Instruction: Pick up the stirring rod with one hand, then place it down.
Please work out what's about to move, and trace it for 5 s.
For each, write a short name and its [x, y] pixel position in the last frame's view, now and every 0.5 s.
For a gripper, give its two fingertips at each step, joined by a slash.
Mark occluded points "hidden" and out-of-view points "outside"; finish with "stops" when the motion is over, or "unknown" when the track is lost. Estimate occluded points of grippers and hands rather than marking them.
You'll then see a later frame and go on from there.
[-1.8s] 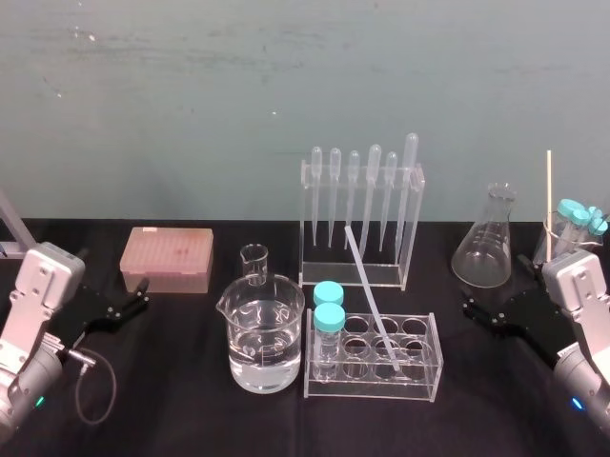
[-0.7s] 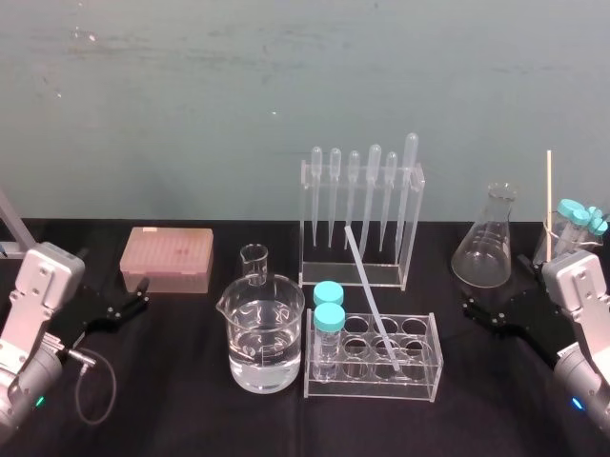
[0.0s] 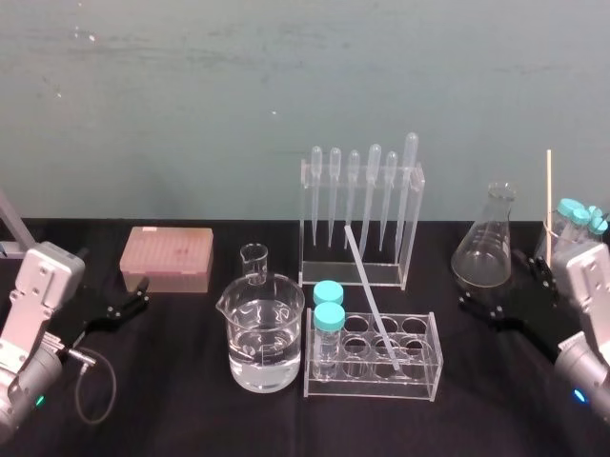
translucent white stirring rod: [372, 299] [372, 299] [372, 299] [372, 299] [371, 299] [371, 300] [370, 291] [370, 277] [387, 244] [403, 158] [406, 157]
robot's right gripper: [459, 280]/[510, 254] [391, 263]/[431, 244] [336, 266]/[374, 242] [317, 267]/[356, 239] [320, 264]/[353, 240] [330, 258]/[346, 247] [339, 255]/[342, 252] [343, 230]/[347, 227] [374, 186]/[378, 183] [397, 102]/[401, 99] [398, 102]/[403, 99]

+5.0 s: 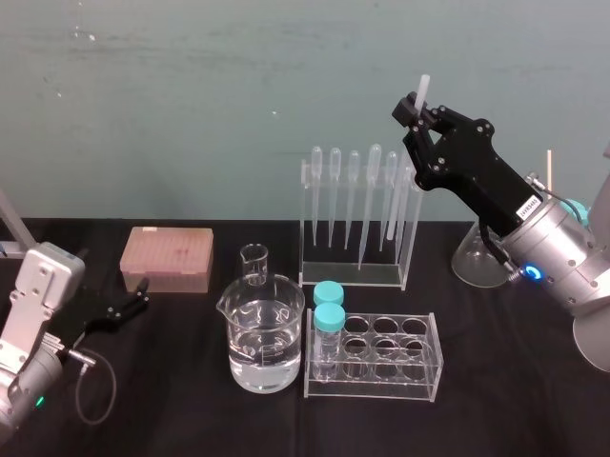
translucent white stirring rod: [406, 157] [406, 161] [407, 164] [407, 168] [406, 168] [405, 173] [401, 208] [395, 254] [384, 261] [381, 278] [378, 289]
robot's right gripper: [398, 102]/[403, 99] [398, 106]/[402, 103] [398, 109]/[402, 106] [399, 111]/[404, 109] [398, 111]/[403, 108] [397, 115]/[401, 112] [393, 171]/[397, 169] [382, 204]/[386, 202] [371, 212]/[375, 209] [367, 230]/[371, 227] [363, 243]/[366, 241]

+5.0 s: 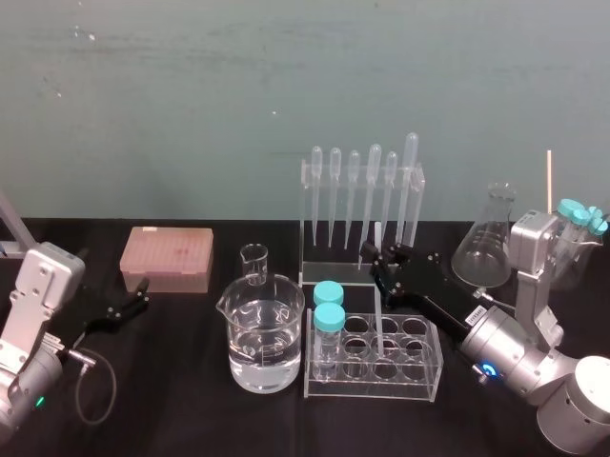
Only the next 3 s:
translucent white stirring rod: [378, 289] [378, 291] [373, 296] stops
robot's right gripper: [363, 243]/[366, 241] [363, 245]/[367, 243] [352, 248]/[371, 235] [349, 250]/[386, 226] [458, 267]/[510, 258] [461, 287]/[513, 279] [460, 284]/[512, 276]

